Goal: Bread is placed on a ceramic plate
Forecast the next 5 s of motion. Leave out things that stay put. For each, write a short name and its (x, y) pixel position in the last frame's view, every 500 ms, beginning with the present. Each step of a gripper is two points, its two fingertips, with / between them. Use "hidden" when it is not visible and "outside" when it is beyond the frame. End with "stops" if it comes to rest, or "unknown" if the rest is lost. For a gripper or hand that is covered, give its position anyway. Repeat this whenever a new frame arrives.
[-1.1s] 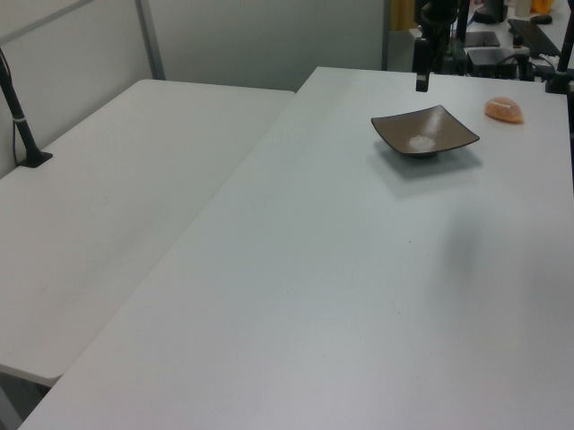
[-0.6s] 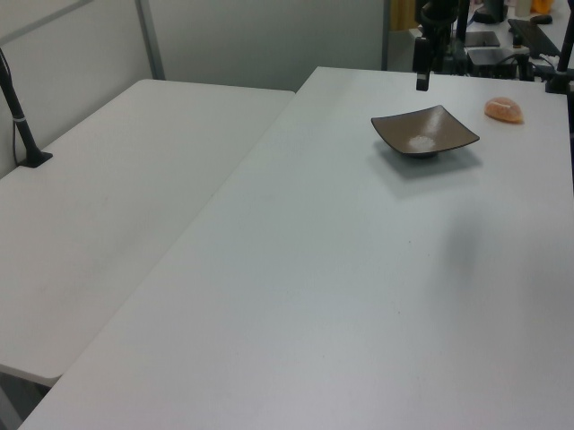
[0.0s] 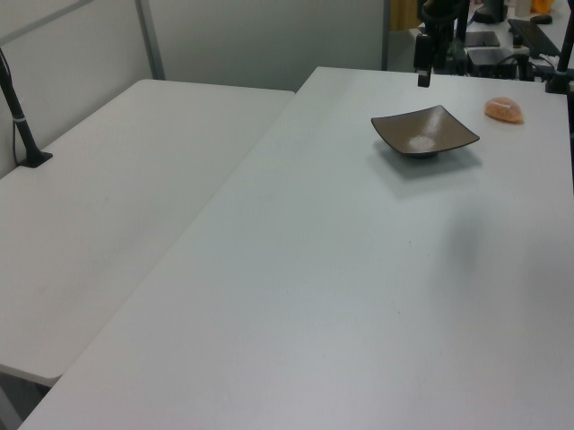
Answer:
orange bread roll: (504, 110) (504, 110) (504, 110) (504, 110) (504, 110) (504, 110) (504, 110) (505, 110) (505, 102) (489, 82) (454, 79)
gripper: (439, 69)/(424, 87) (449, 56)/(431, 71) (460, 36)/(437, 50) (473, 53)/(449, 67) (491, 63)/(468, 78) (509, 82)/(487, 97) (511, 96)/(490, 111) (509, 103)/(495, 113) (506, 103)/(501, 106) (492, 77)/(487, 80) (455, 74)/(449, 77)

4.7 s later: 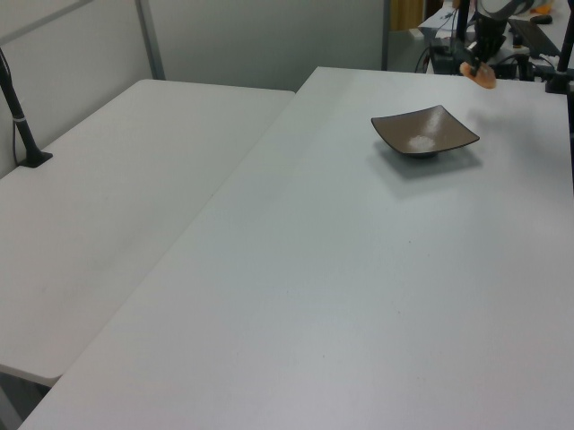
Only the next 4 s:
orange bread roll: (478, 74) (439, 82) (422, 114) (422, 137) stops
gripper: (479, 72)/(474, 75) (441, 79)/(435, 82) (421, 111)/(416, 114) (424, 134)/(416, 138) (428, 120)/(406, 129) (440, 72)/(416, 81) (458, 40)/(435, 51) (446, 55)/(427, 70) (438, 73)/(421, 91)

